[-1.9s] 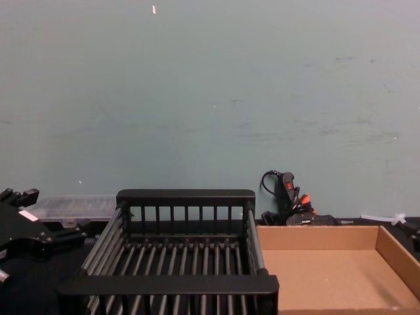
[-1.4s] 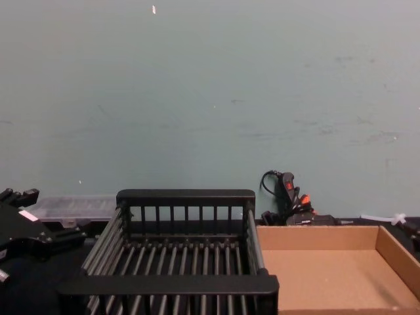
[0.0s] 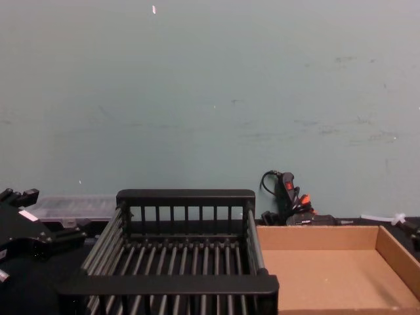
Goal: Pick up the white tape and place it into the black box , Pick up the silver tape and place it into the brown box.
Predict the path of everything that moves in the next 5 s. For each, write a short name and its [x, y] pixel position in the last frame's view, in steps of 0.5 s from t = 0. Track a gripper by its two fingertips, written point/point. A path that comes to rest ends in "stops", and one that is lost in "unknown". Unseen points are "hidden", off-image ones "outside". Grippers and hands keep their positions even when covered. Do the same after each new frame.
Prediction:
right gripper: [402, 226]/[419, 200] [403, 229]/[419, 203] [408, 247]/[419, 218] [411, 280]/[419, 248] outside outside outside outside outside outside outside

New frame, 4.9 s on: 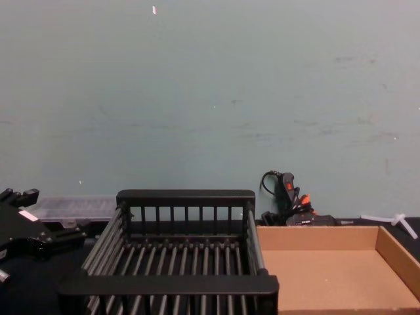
silver tape roll: hidden hidden hidden [404, 296] [400, 259] [384, 232] [362, 229] [346, 234] [343, 252] [345, 264] [345, 264]
right gripper: outside outside outside [409, 278]/[419, 268] [407, 241]/[417, 231] [392, 216]/[402, 207] [368, 215]/[378, 207] [351, 220]/[361, 213] [343, 230]/[358, 221] [338, 232]/[363, 217] [332, 236]/[370, 213]

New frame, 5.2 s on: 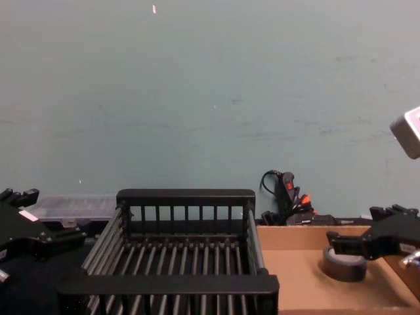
right gripper: [329, 238]/[373, 212] [336, 233]/[380, 207] [348, 244]/[393, 215] [341, 289]/[385, 258] [325, 314]/[369, 303] outside outside outside outside outside outside

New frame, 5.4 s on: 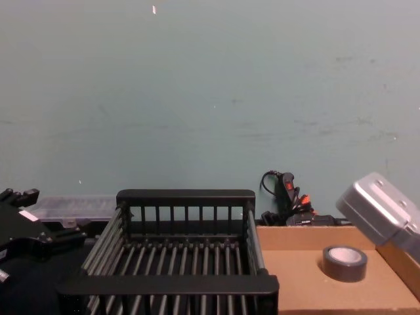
white tape roll: hidden hidden hidden hidden hidden hidden [268, 306] [267, 256] [250, 206] [222, 200] [206, 215]
right gripper: outside outside outside outside [293, 314]/[298, 314] [291, 314]/[296, 314] [286, 295]/[293, 287] [281, 224]/[287, 215] [264, 180]/[270, 173] [237, 177]/[244, 171] [220, 193]/[226, 187]

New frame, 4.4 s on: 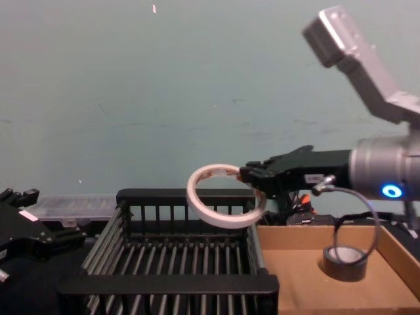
white tape roll: [226, 196] [207, 213] [203, 220] [203, 248] [203, 264] stops
right gripper: [241, 174]/[248, 167] [220, 192]/[227, 186] [217, 199]/[223, 193] [211, 204]/[225, 193] [203, 209]/[232, 188] [204, 207]/[240, 180] [245, 204]/[285, 176] [308, 203]/[354, 176] [349, 209]/[398, 184] [356, 226]/[405, 203] [356, 226]/[404, 202]

